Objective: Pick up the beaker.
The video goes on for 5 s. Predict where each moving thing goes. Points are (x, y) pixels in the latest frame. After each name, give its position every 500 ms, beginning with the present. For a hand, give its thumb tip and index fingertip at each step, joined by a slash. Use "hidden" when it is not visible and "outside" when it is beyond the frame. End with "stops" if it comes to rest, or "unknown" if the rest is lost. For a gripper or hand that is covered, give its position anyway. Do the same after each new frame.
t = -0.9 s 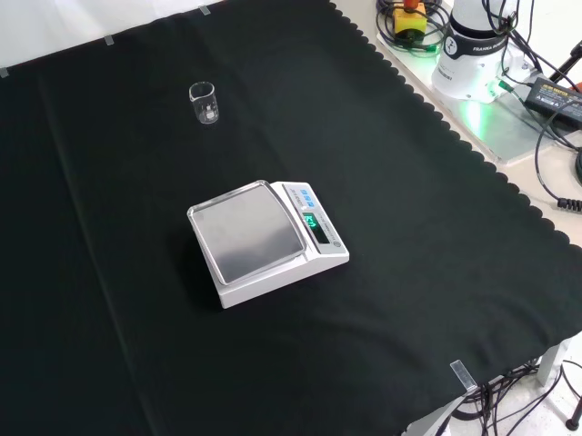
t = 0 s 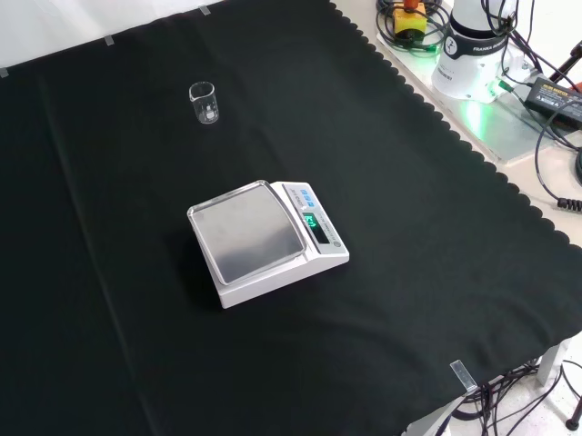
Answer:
white and black robot hand: outside outside (207, 4)/(259, 13) (162, 21)/(221, 29) (138, 46)/(191, 57) (132, 65)/(180, 75) (148, 77)/(194, 86) (163, 93)/(209, 100) (172, 101)/(221, 108) (179, 103)/(230, 107) (191, 103)/(234, 104)

